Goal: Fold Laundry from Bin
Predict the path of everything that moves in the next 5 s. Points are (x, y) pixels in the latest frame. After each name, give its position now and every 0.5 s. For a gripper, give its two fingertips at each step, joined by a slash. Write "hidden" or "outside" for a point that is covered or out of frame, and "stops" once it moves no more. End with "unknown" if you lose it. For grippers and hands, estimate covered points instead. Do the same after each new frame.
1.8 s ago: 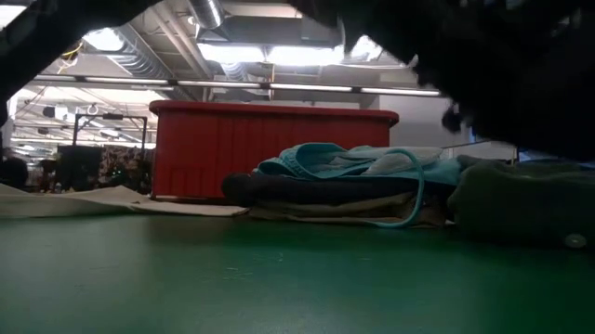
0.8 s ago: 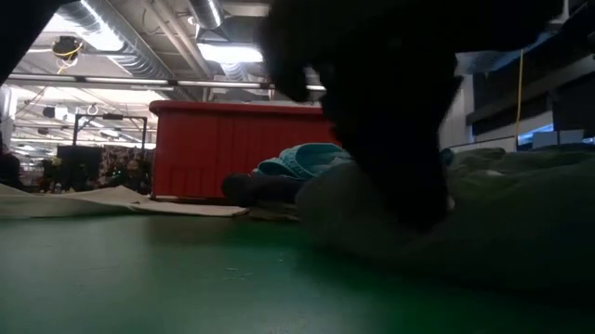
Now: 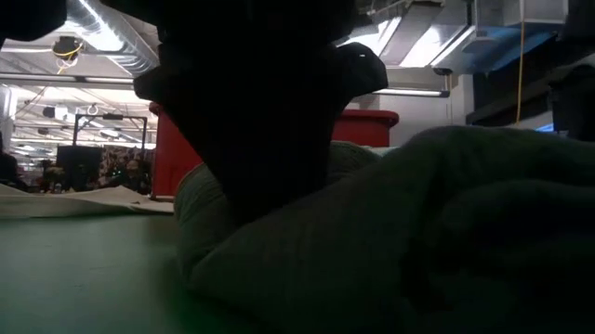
dark green button-up shirt: (428, 232) (426, 232) (426, 232) (426, 232) (426, 234) (426, 235) (426, 235) (426, 235) (426, 235) (424, 234) (416, 230)
left gripper: (244, 229)/(265, 225) (244, 229)/(265, 225) (244, 229)/(265, 225) (244, 229)/(266, 225) (245, 229)/(266, 225) (245, 229)/(267, 225) (320, 161)/(337, 158) (395, 94)/(406, 91) outside (467, 118)/(482, 107) (367, 196)/(380, 165)

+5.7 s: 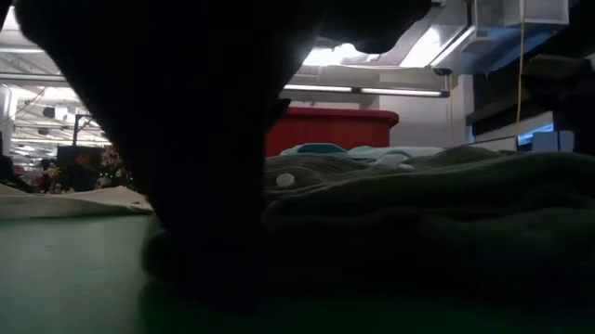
dark green button-up shirt: (404, 225) (403, 225) (402, 221) (403, 209) (404, 197) (400, 136) (413, 118) (425, 112) (412, 116) (402, 111) (390, 118)
left gripper: (228, 306)/(237, 246) (227, 308)/(234, 255) (229, 289)/(234, 244) (235, 240)/(239, 206) (242, 190)/(244, 167) (248, 92)/(252, 77) (260, 51)/(263, 39) (286, 37)/(290, 29) (294, 52)/(300, 47) (291, 69)/(296, 64) (286, 90)/(291, 86)
right gripper: outside outside outside outside outside (569, 60)/(576, 51) (539, 47)/(546, 40) (490, 40)/(497, 34) (449, 60)/(455, 56) (432, 73)/(438, 70) (419, 90)/(424, 87)

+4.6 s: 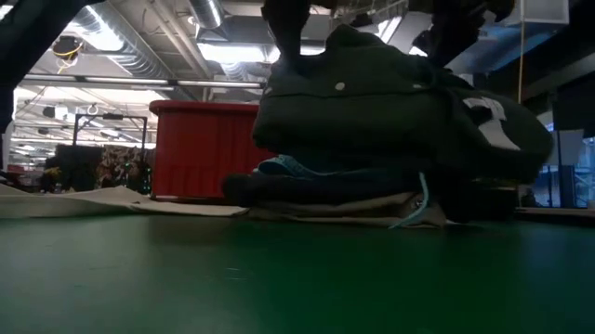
dark green button-up shirt: (400, 109) (388, 121) (377, 132) (374, 139) (374, 148) stops
left gripper: (290, 72)/(296, 68) (285, 95)/(290, 90) (280, 117)/(284, 113) (276, 129)/(282, 123) (281, 129)/(287, 124) (301, 116)/(306, 113) (298, 131)/(304, 129) (289, 144)/(295, 142) (290, 135)/(295, 133) (292, 90)/(297, 88) (286, 44)/(291, 42)
right gripper: (430, 75)/(435, 72) (416, 94)/(421, 91) (403, 112)/(407, 109) (400, 119)/(405, 116) (400, 125)/(405, 122) (381, 112)/(386, 111) (363, 117)/(367, 115) (393, 142)/(399, 140) (411, 141)/(417, 140) (409, 115)/(414, 114) (406, 92)/(411, 91)

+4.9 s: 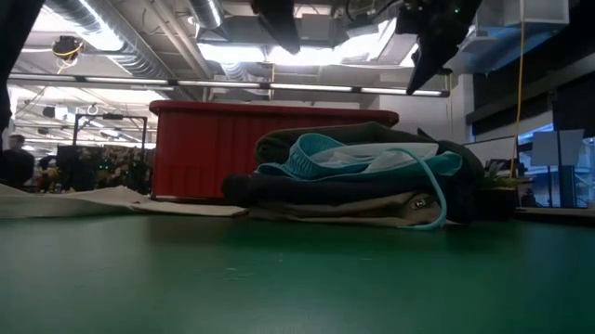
dark green button-up shirt: (370, 150) (370, 150) (370, 150) (370, 150) (370, 150) (370, 150) (370, 150) (370, 150) (370, 154) (369, 152) (360, 139)
turquoise drawstring shorts: (358, 162) (358, 162) (358, 162) (358, 162) (358, 162) (358, 162) (358, 162) (358, 162) (358, 163) (371, 165) (399, 154)
folded navy garment: (337, 190) (337, 190) (337, 190) (337, 190) (337, 190) (337, 190) (337, 190) (337, 190) (337, 190) (343, 191) (363, 187)
folded khaki shorts: (347, 212) (347, 212) (347, 212) (347, 212) (347, 212) (347, 212) (347, 212) (347, 212) (347, 212) (356, 214) (383, 220)
left gripper: (294, 54)/(298, 52) (271, 25)/(275, 23) outside outside outside (268, 16)/(272, 14) (298, 57)/(304, 54) (309, 121)/(315, 119) (307, 152)/(314, 150) (312, 154)/(320, 153) (319, 142)/(326, 140)
right gripper: (406, 95)/(411, 94) (410, 75)/(413, 74) (405, 49)/(408, 54) (385, 35)/(388, 43) (393, 30)/(395, 32) (430, 12)/(433, 14) (428, 19)/(430, 22) (449, 46)/(454, 49) (480, 73)/(486, 76) (490, 96)/(495, 99) (496, 78)/(502, 81)

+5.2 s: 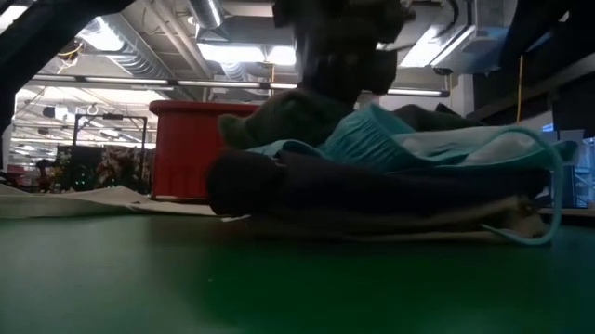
dark green button-up shirt: (355, 133) (350, 131) (346, 130) (344, 131) (344, 129) (344, 128) (344, 128) (344, 128) (344, 128) (343, 128) (350, 124)
turquoise drawstring shorts: (411, 148) (412, 146) (414, 144) (414, 145) (414, 144) (414, 143) (414, 143) (414, 143) (414, 143) (415, 141) (434, 140)
folded navy garment: (372, 186) (374, 185) (376, 185) (376, 185) (376, 185) (376, 185) (376, 185) (376, 185) (376, 185) (377, 184) (398, 183)
folded khaki shorts: (396, 224) (398, 223) (400, 223) (400, 223) (400, 223) (400, 223) (400, 223) (400, 223) (400, 223) (401, 223) (425, 225)
left gripper: (322, 135)/(329, 134) (316, 134)/(324, 132) (310, 131)/(319, 130) (306, 127)/(314, 125) (285, 68)/(292, 66) (268, 55)/(275, 53) (259, 110)/(266, 108) (249, 153)/(259, 151) (240, 184)/(264, 183) (235, 200)/(280, 197) (244, 204)/(295, 199)
right gripper: (499, 67)/(505, 70) (477, 79)/(483, 81) (457, 93)/(463, 94) (468, 133)/(477, 134) (484, 79)/(492, 81) (495, 46)/(501, 49) outside outside outside outside outside

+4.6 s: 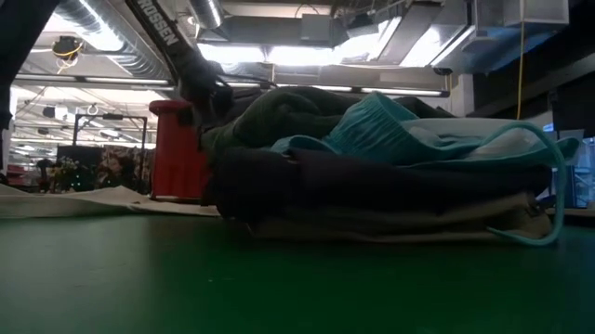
dark green button-up shirt: (343, 128) (351, 123) (358, 126) stops
turquoise drawstring shorts: (416, 141) (439, 139) (434, 139) (434, 139) (434, 139) (434, 139) (434, 139) (434, 139) (436, 140) stops
folded navy garment: (377, 184) (403, 183) stops
folded khaki shorts: (402, 223) (430, 225) stops
left gripper: (234, 202)/(284, 199) (246, 204)/(297, 199) (249, 204)/(299, 199) (257, 204)/(304, 199) (265, 204)/(309, 199) (269, 204)/(311, 199) (268, 204)/(310, 199) (269, 209)/(311, 192) (271, 208)/(307, 189) (273, 207)/(301, 187) (274, 206)/(297, 186)

